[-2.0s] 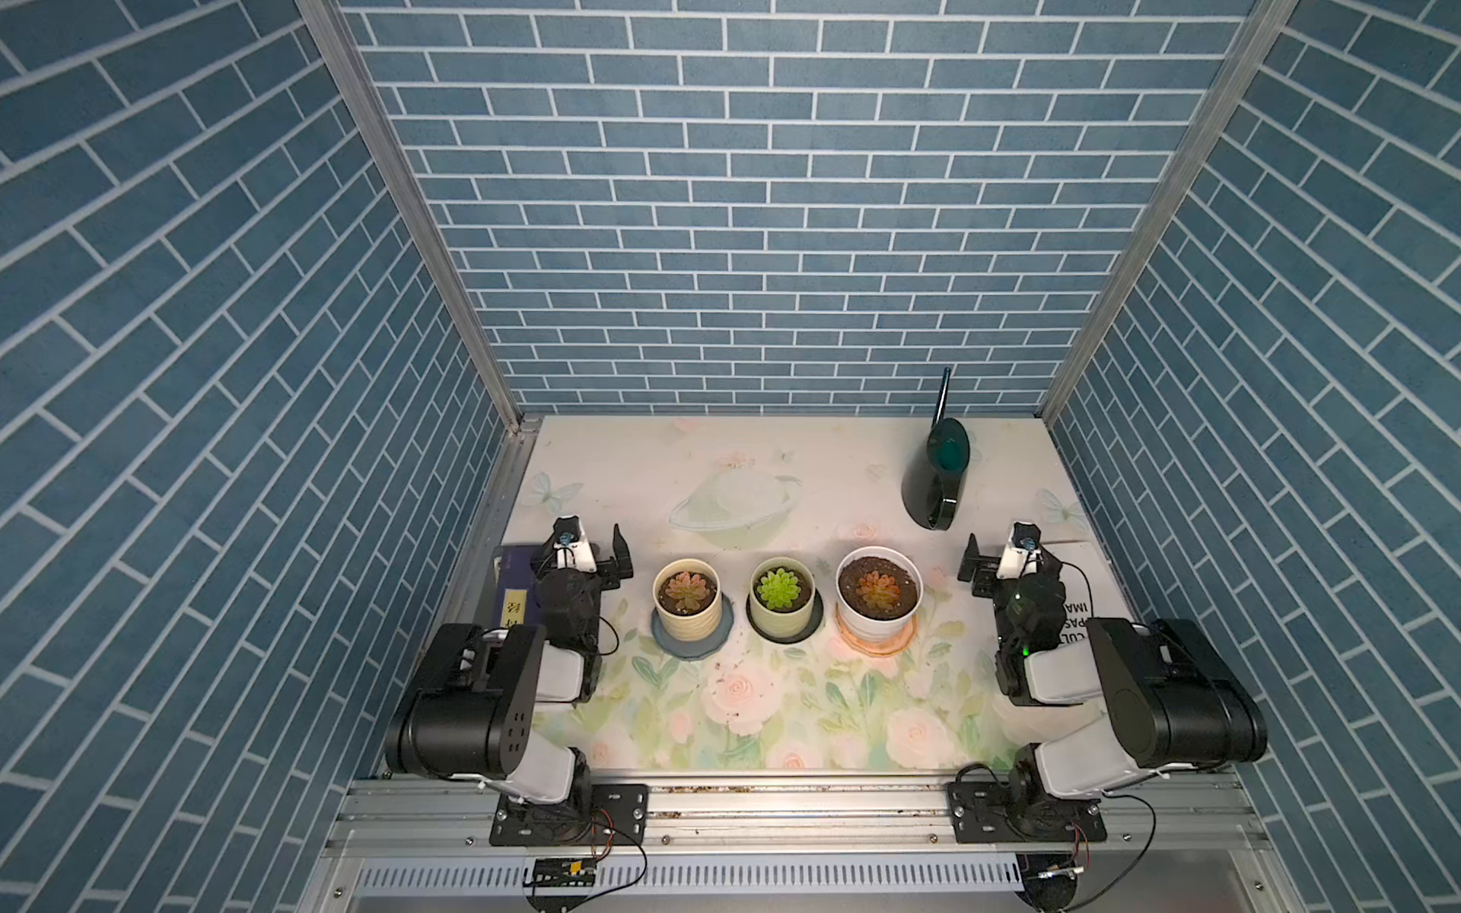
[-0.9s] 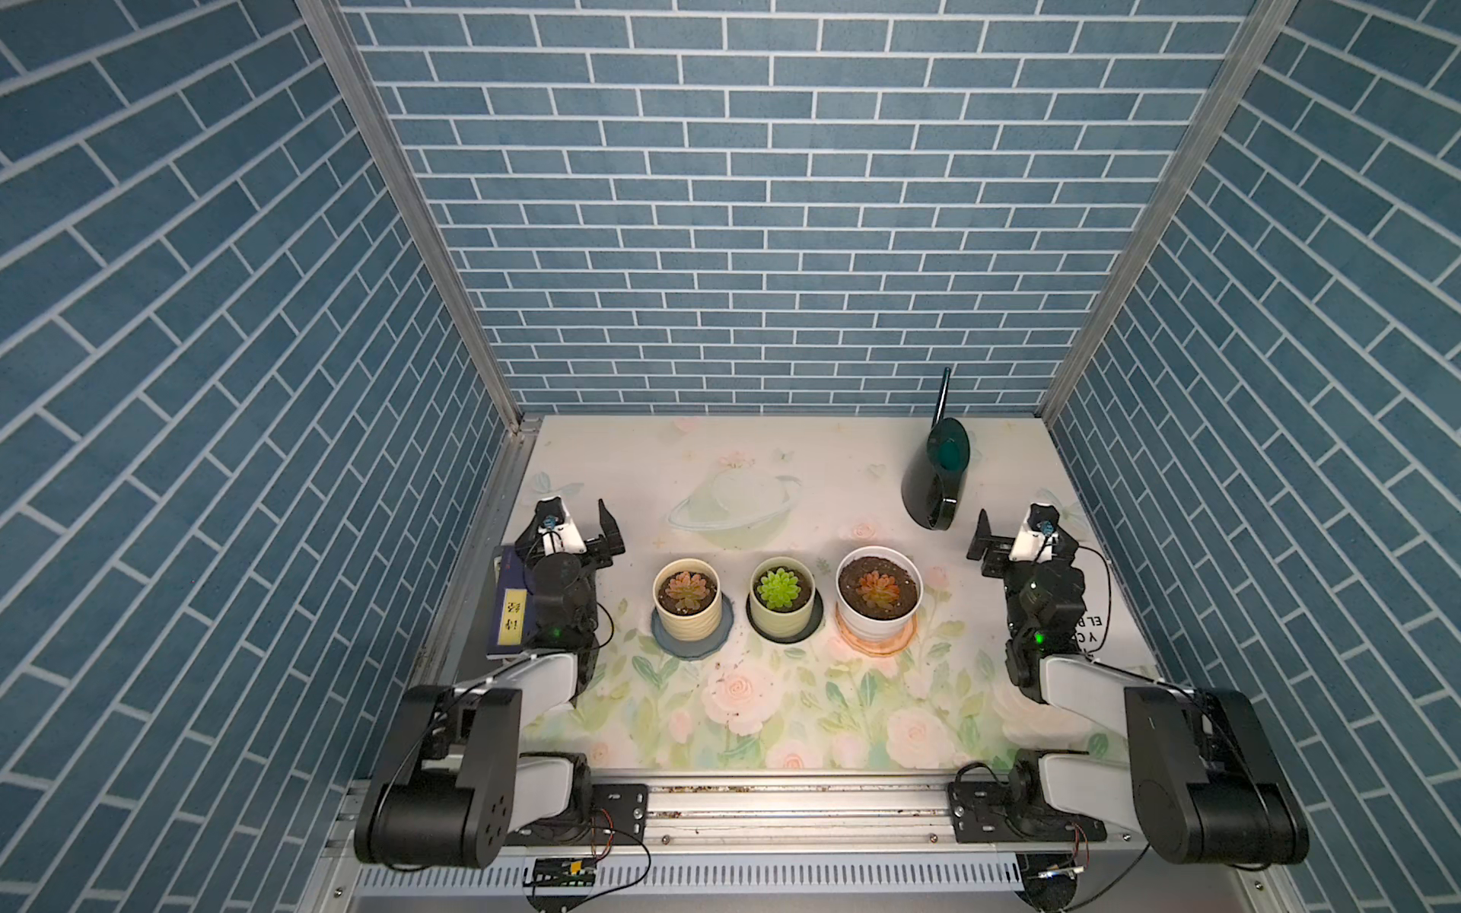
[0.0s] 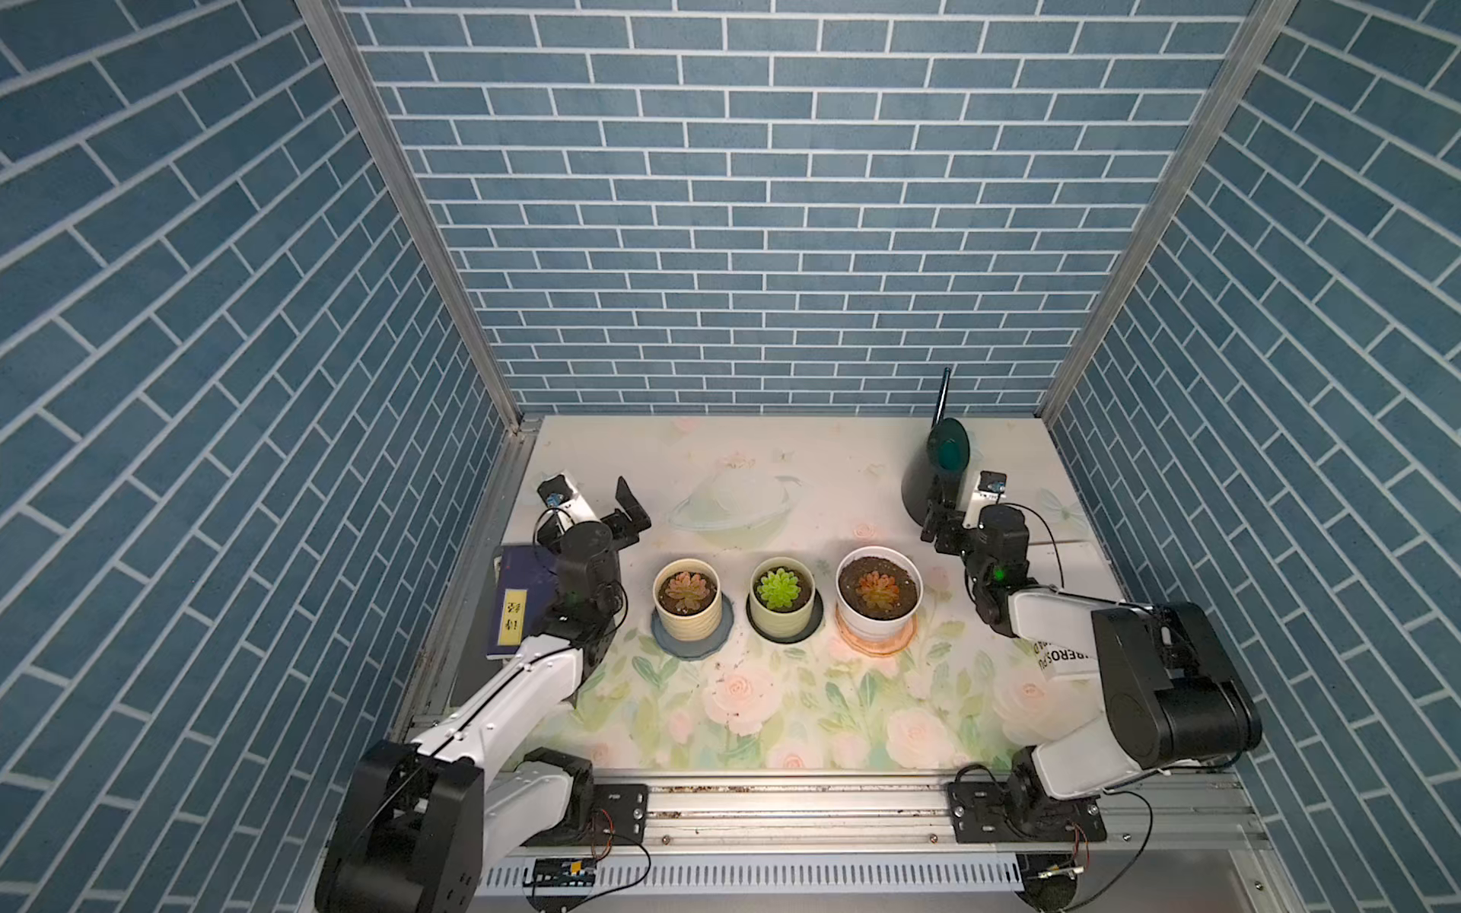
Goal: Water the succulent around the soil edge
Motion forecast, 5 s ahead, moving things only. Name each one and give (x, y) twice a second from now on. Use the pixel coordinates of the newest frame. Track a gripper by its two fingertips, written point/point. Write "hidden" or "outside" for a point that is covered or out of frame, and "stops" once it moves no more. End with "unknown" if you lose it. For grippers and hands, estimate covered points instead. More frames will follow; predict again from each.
dark green watering can: (936, 470) (936, 470) (936, 464) (945, 452) (986, 525) (1018, 552) (1004, 568) (961, 555) (914, 525) (858, 521) (822, 537)
robot's left gripper: (565, 506)/(622, 481) (565, 508)/(622, 484) (576, 505)/(632, 482) (608, 501)/(662, 487) (626, 497)/(679, 489) (636, 495)/(687, 488) (640, 490)/(691, 484) (626, 526)/(676, 506) (620, 543)/(669, 517) (584, 565)/(628, 528) (582, 568)/(627, 531)
robot's right gripper: (928, 504)/(978, 512) (934, 503)/(955, 506) (947, 500)/(962, 498) (976, 487)/(988, 474) (1034, 575)/(1041, 556) (1061, 610)/(1067, 590) (1056, 627)/(1059, 606) (1019, 609)/(1021, 588) (975, 567)/(976, 546) (919, 545)/(916, 525) (882, 559)/(874, 541)

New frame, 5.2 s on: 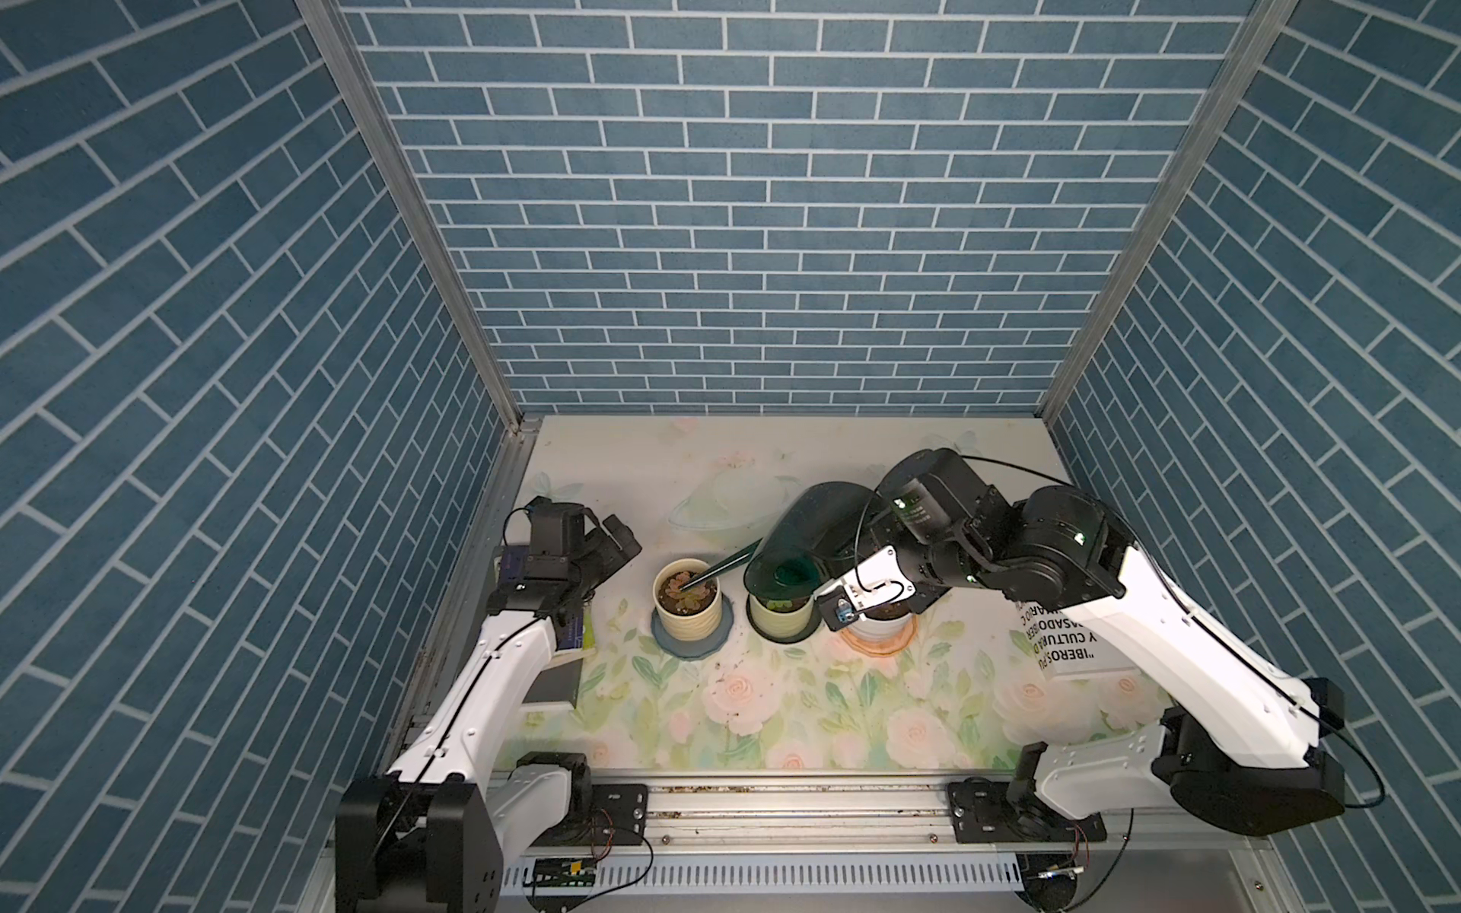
dark green watering can: (808, 543) (803, 529) (797, 515) (808, 532) (787, 543) (796, 538) (813, 532) (819, 532) (802, 547) (782, 539) (787, 521)
robot's right gripper: (868, 564)/(858, 546) (851, 549)/(840, 534) (847, 542)/(836, 527) (862, 564)/(850, 549) (839, 569)/(826, 555) (831, 554)/(819, 540) (857, 548)/(845, 534) (879, 565)/(867, 551) (856, 575)/(842, 562) (833, 565)/(821, 552) (838, 545)/(826, 532)

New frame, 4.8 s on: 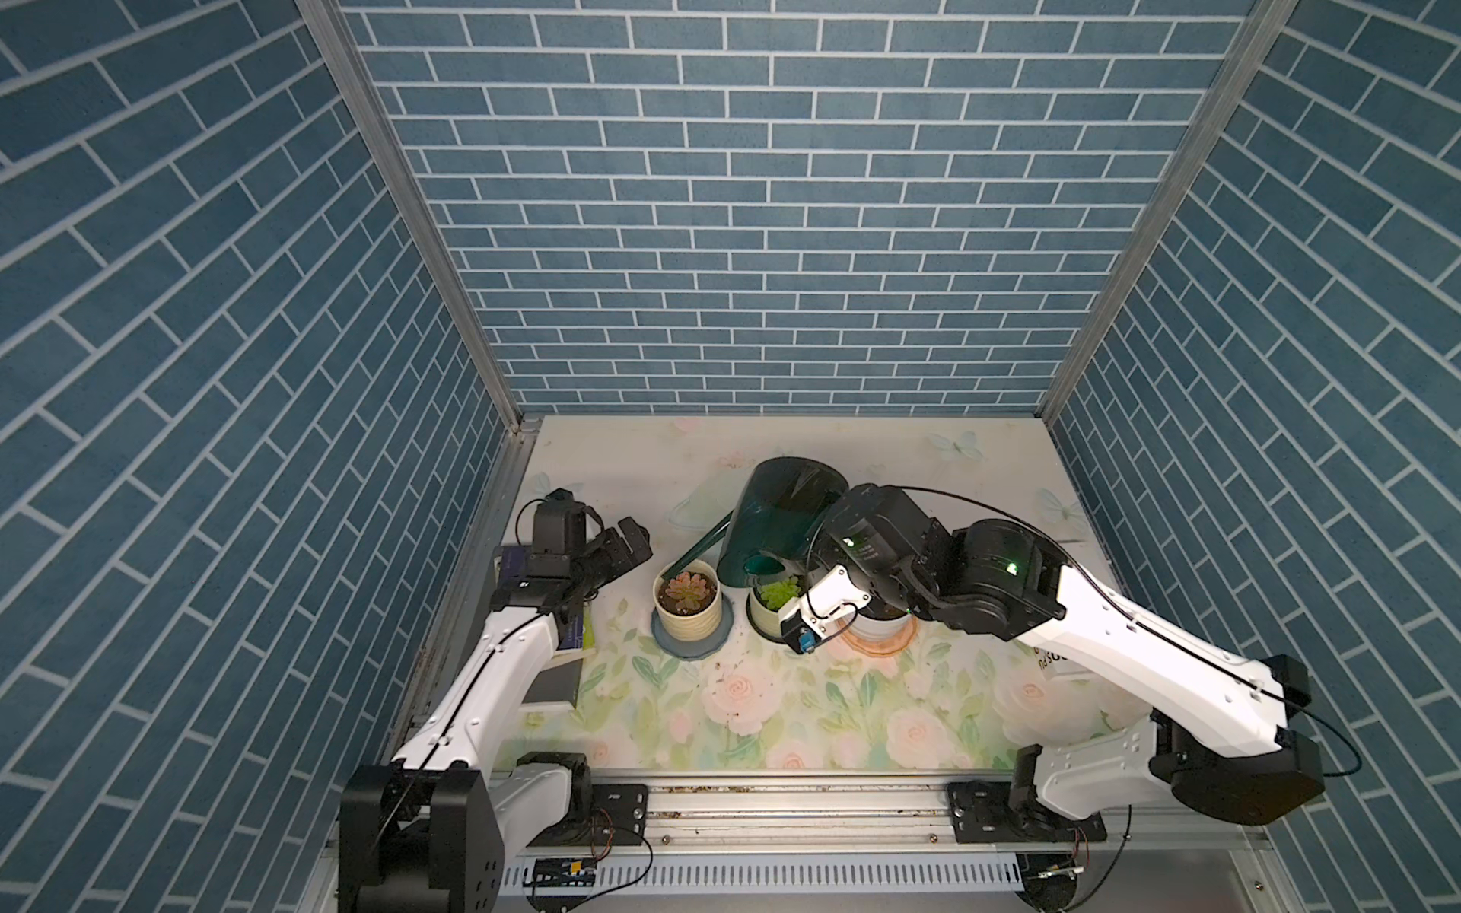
dark green watering can: (778, 520) (803, 524) (807, 535) (793, 534) (796, 525) (819, 519) (855, 502) (884, 513) (917, 536) (918, 536) (897, 532)
robot's right gripper: (830, 549)/(817, 536) (861, 547)/(848, 534) (860, 561)/(847, 549) (842, 558)/(829, 545) (843, 552)/(831, 539) (875, 546)/(863, 533) (923, 541)/(917, 522) (948, 552)/(945, 532) (977, 572)/(970, 554) (971, 573)/(960, 558) (951, 564)/(939, 549)

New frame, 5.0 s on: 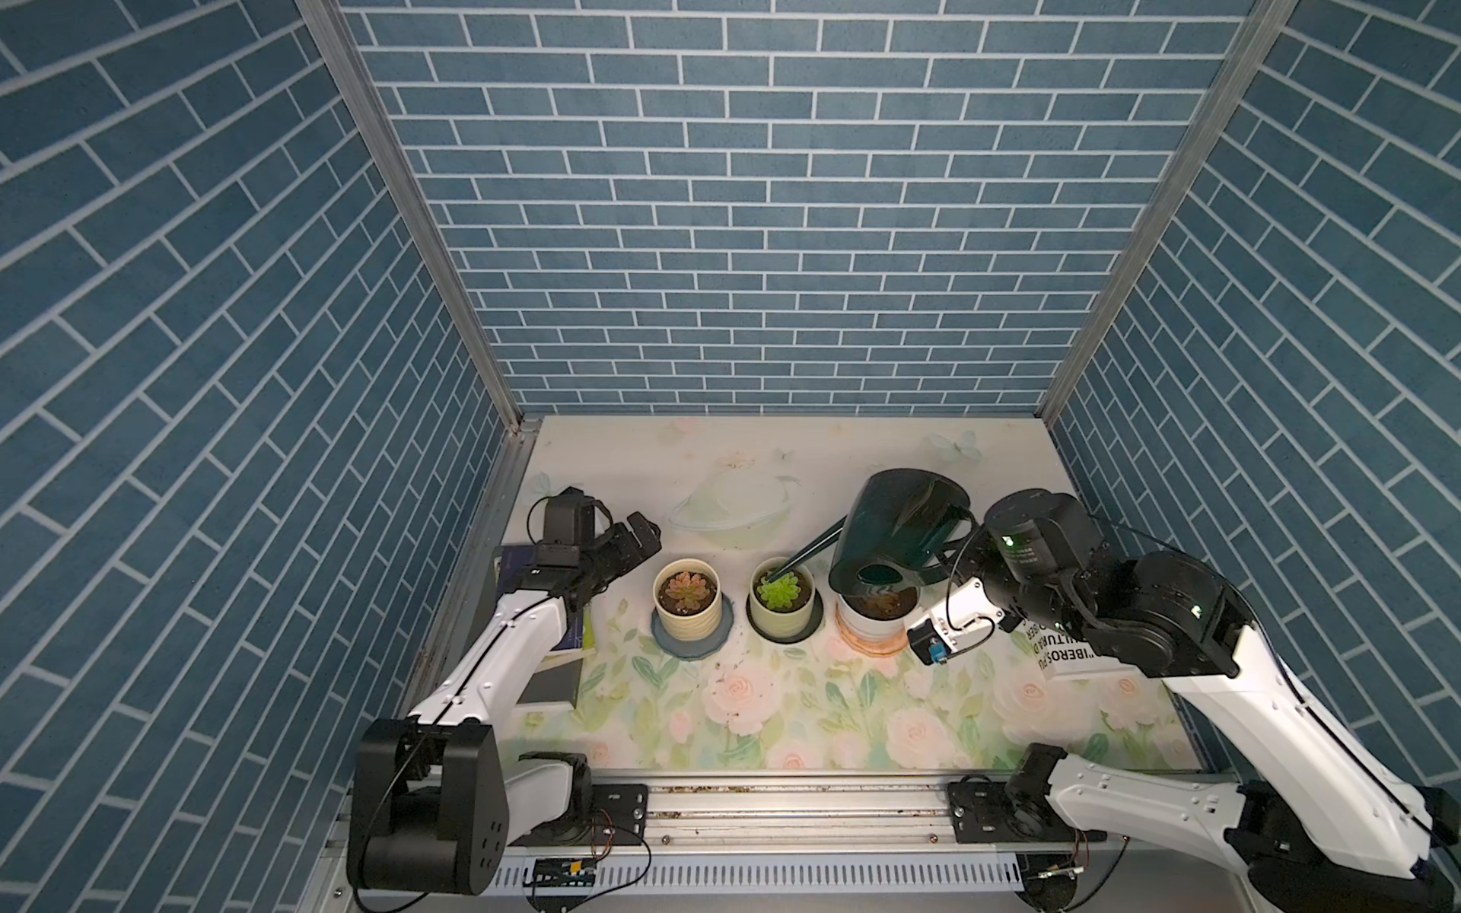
dark green watering can: (897, 532) (918, 536) (938, 540) (924, 545) (906, 532) (930, 528) (927, 537) stops
robot's right gripper: (951, 564)/(939, 549) (971, 551)/(961, 537) (1001, 576)/(991, 562) (987, 587)/(976, 573) (959, 568)/(948, 555) (985, 564)/(974, 550) (987, 577)/(976, 563) (971, 576)/(960, 563) (969, 564)/(959, 551) (988, 571)/(978, 557) (989, 583)/(979, 569)

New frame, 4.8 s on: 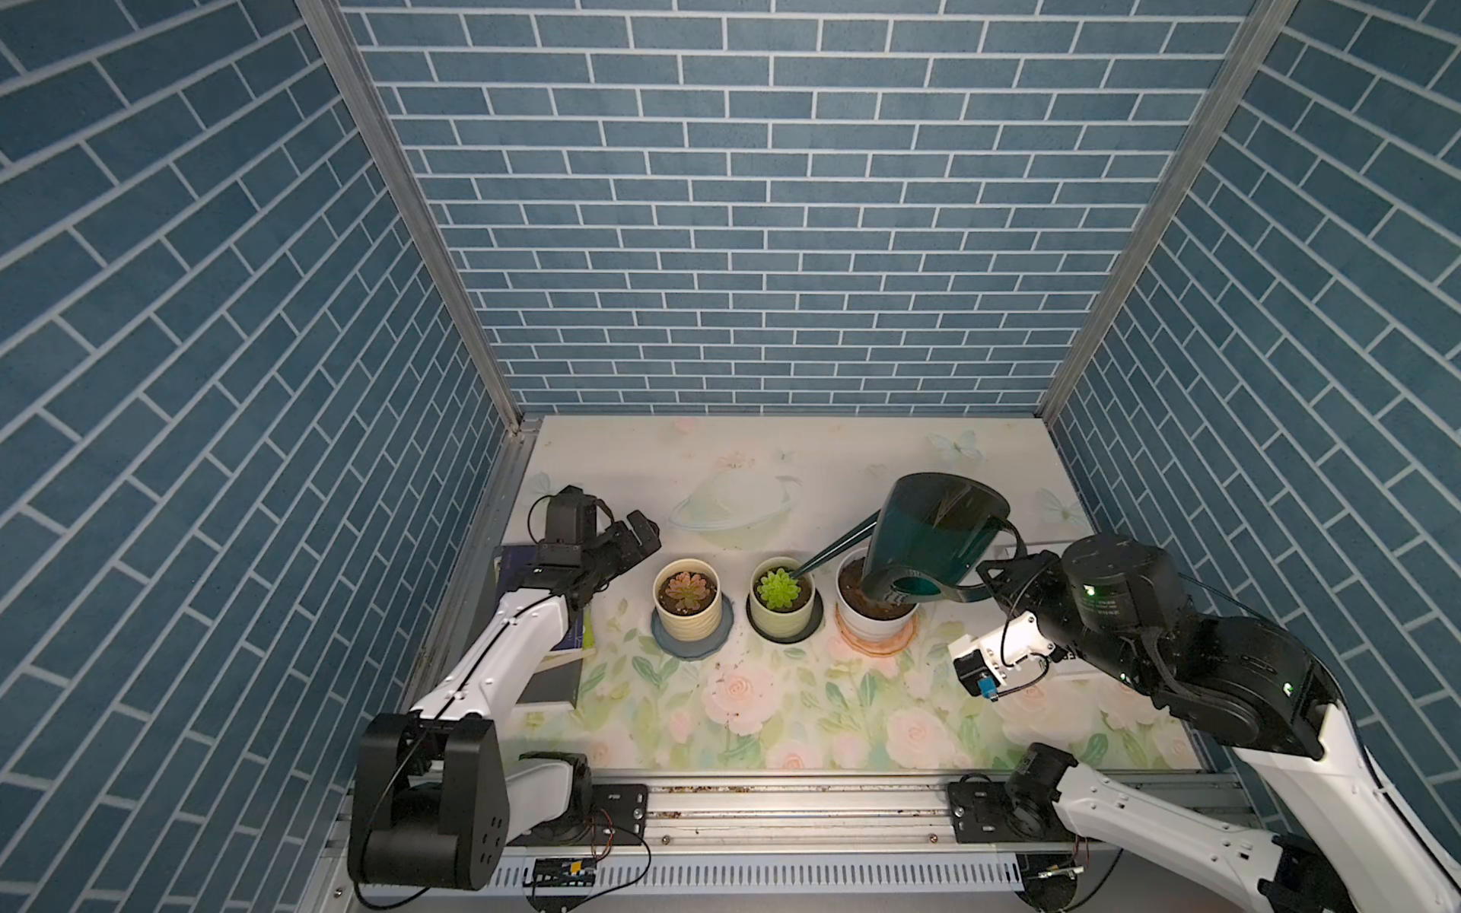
dark green watering can: (934, 539) (914, 537) (897, 536) (918, 520) (918, 531) (911, 533) (894, 491) (879, 443) (849, 427) (806, 430) (782, 447)
robot's left gripper: (613, 558)/(657, 528) (612, 556)/(656, 525) (612, 556)/(656, 526) (614, 558)/(658, 529) (610, 543)/(655, 513) (610, 543)/(655, 514) (600, 531)/(646, 502) (608, 511)/(650, 481) (734, 494)/(776, 488) (714, 504)/(760, 491) (665, 507)/(711, 487)
robot's right gripper: (992, 579)/(981, 565) (976, 583)/(966, 569) (954, 570)/(943, 556) (973, 560)/(962, 546) (991, 573)/(981, 559) (972, 575)/(962, 561) (939, 529)/(936, 512) (892, 484)/(906, 472) (860, 478)/(875, 474) (797, 464)/(812, 463) (763, 472)/(777, 473)

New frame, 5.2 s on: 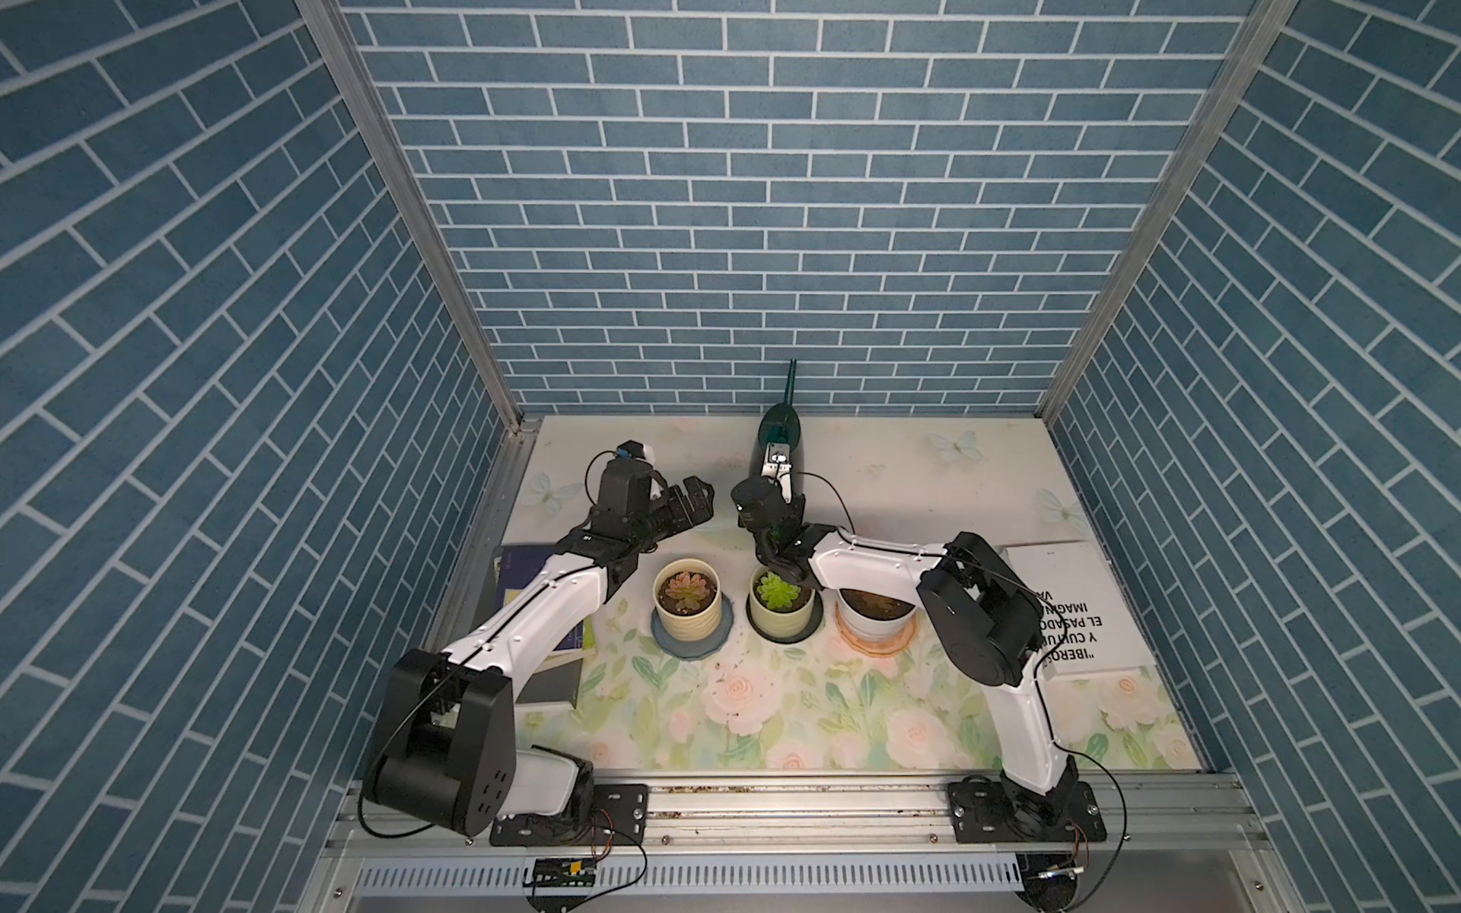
dark green watering can: (776, 459) (776, 463) (776, 463) (776, 463) (766, 467) (754, 467) (743, 459) (731, 497) (745, 503) (735, 511) (736, 521)
robot's left gripper: (665, 509)/(711, 489) (670, 510)/(716, 493) (702, 507)/(749, 502) (754, 499)/(783, 500) (752, 497)/(766, 498) (735, 502)/(749, 507) (695, 488)/(709, 500) (671, 521)/(681, 538) (676, 512)/(682, 532) (698, 517)/(698, 538) (695, 532)/(693, 552)
robot's right gripper: (758, 482)/(772, 483) (744, 483)/(783, 487) (818, 451)/(877, 460) (904, 463)/(965, 476) (907, 467)/(968, 477) (911, 468)/(973, 477) (957, 466)/(1019, 479) (982, 465)/(1046, 479) (990, 462)/(1056, 475) (995, 457)/(1062, 468) (993, 454)/(1061, 463)

